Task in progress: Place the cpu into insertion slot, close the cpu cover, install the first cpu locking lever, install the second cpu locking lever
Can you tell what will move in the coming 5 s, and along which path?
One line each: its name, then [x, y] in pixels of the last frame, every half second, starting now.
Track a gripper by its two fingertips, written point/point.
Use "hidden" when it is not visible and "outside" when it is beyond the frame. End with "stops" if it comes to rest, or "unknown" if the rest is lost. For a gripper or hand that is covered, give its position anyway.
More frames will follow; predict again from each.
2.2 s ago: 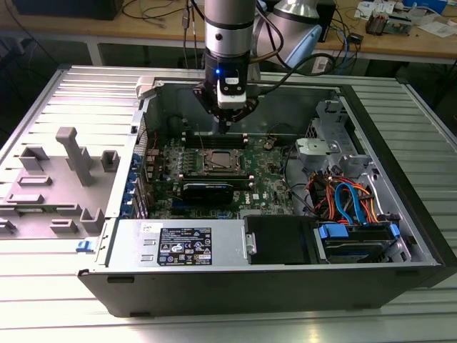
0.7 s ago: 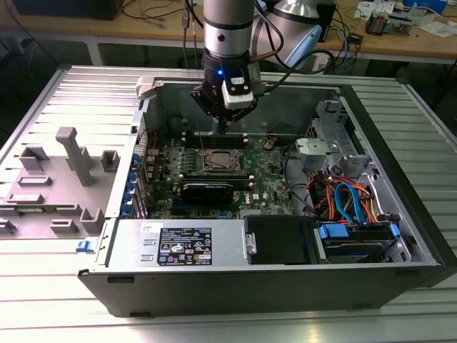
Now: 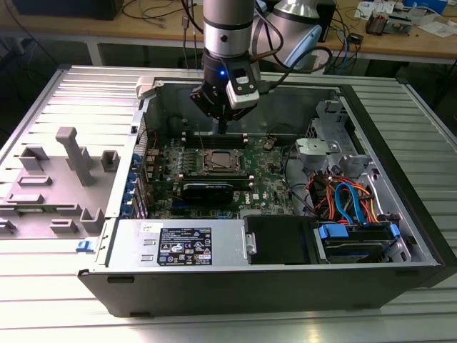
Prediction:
gripper: [223, 133]/[223, 133] [223, 133]/[222, 132] [222, 133]/[222, 133] [222, 133]/[222, 133] [222, 133]/[222, 133] [222, 133]/[222, 133] [222, 133]/[222, 133] [222, 133]/[222, 133] [218, 133]/[218, 133] [211, 133]/[211, 133] [210, 132]/[209, 132]

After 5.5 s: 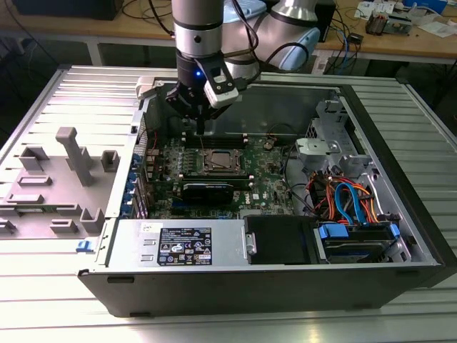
metal CPU locking lever: [201, 138] [201, 138] [201, 138] [201, 138] [201, 138] [206, 139] [215, 142] stops
gripper: [201, 133]/[201, 133] [194, 134]/[193, 134] [190, 134]/[190, 134] [191, 130]/[190, 130] [194, 131]/[194, 131] [199, 132]/[199, 132] [205, 134]/[205, 134] [208, 136]/[208, 136] [210, 137]/[210, 137] [213, 138]/[213, 138] [215, 139]/[215, 139]

